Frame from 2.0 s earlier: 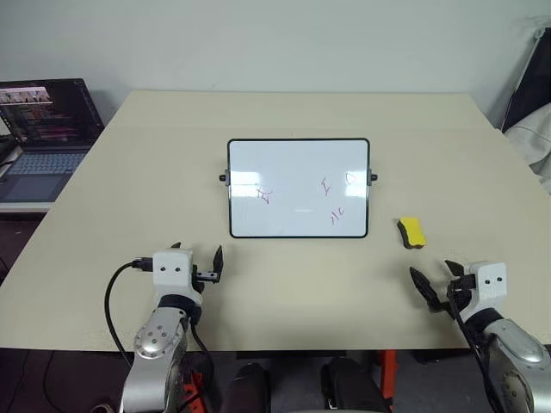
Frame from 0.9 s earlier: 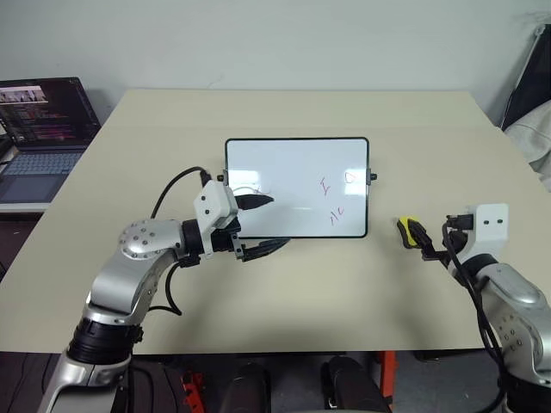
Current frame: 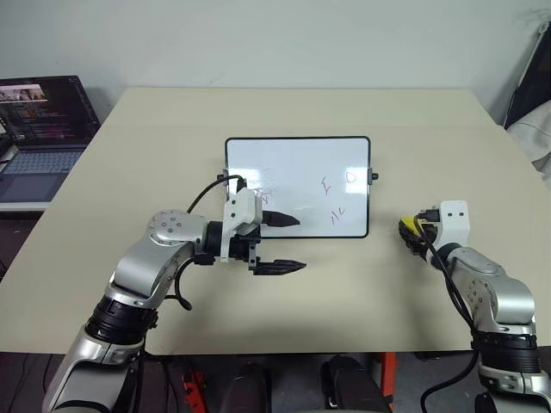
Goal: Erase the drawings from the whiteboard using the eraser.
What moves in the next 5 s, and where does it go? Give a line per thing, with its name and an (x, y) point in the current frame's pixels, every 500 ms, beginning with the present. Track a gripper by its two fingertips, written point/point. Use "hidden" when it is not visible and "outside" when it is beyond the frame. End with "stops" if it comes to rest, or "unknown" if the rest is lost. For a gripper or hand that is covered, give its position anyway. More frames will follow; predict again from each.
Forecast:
yellow and black eraser: (412, 232) (406, 227) (350, 181) (331, 192) (333, 196) (350, 172) (352, 192) (350, 177) (345, 175) (360, 190) (380, 247)
left gripper: (300, 223)/(307, 265) (275, 231)/(289, 266) (271, 224)/(288, 256) (275, 227)/(292, 261) (278, 227)/(294, 262) (282, 226)/(298, 260) (287, 224)/(303, 258) (287, 224)/(304, 258) (288, 224)/(304, 258) (283, 224)/(300, 257) (256, 231)/(276, 259)
right gripper: (399, 224)/(421, 220) (390, 220)/(413, 216) (336, 180)/(356, 171) (320, 195)/(337, 184) (325, 201)/(340, 189) (341, 176)/(356, 165) (343, 196)/(359, 185) (341, 181)/(357, 170) (335, 178)/(352, 167) (343, 188)/(364, 174) (358, 238)/(380, 232)

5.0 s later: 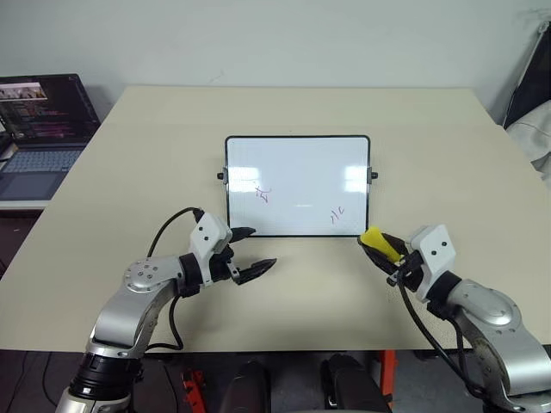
yellow and black eraser: (380, 247) (360, 236) (342, 227) (338, 224) (342, 214) (334, 213) (324, 216) (313, 219) (293, 195) (262, 185) (257, 199)
left gripper: (256, 231)/(276, 259) (271, 235)/(289, 269) (277, 239)/(292, 275) (279, 241)/(293, 277) (280, 242)/(294, 278) (261, 237)/(280, 269) (232, 230)/(258, 255) (202, 222)/(235, 241) (203, 211)/(235, 230) (217, 210)/(247, 230) (223, 211)/(252, 233)
right gripper: (358, 238)/(380, 232) (342, 233)/(362, 223) (333, 231)/(348, 218) (331, 230)/(345, 217) (333, 218)/(349, 207) (323, 215)/(339, 204) (309, 216)/(326, 203) (294, 216)/(313, 203) (278, 196)/(294, 181) (255, 191)/(265, 176) (253, 208)/(259, 191)

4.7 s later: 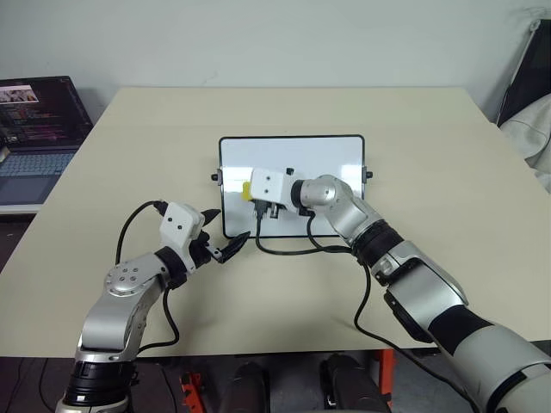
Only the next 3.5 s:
yellow and black eraser: (255, 192) (259, 204) (270, 203) (275, 199) (275, 199) (275, 199) (343, 206) (406, 227)
left gripper: (221, 210)/(251, 231) (224, 212)/(252, 235) (226, 213)/(255, 236) (228, 214)/(256, 237) (229, 216)/(257, 238) (231, 217)/(258, 239) (287, 217)/(307, 248) (353, 222)/(363, 261)
right gripper: (250, 200)/(257, 184) (255, 213)/(259, 196) (267, 213)/(269, 195) (272, 208)/(275, 191) (271, 207)/(277, 191) (270, 206)/(278, 190) (333, 206)/(349, 195) (394, 221)/(414, 217)

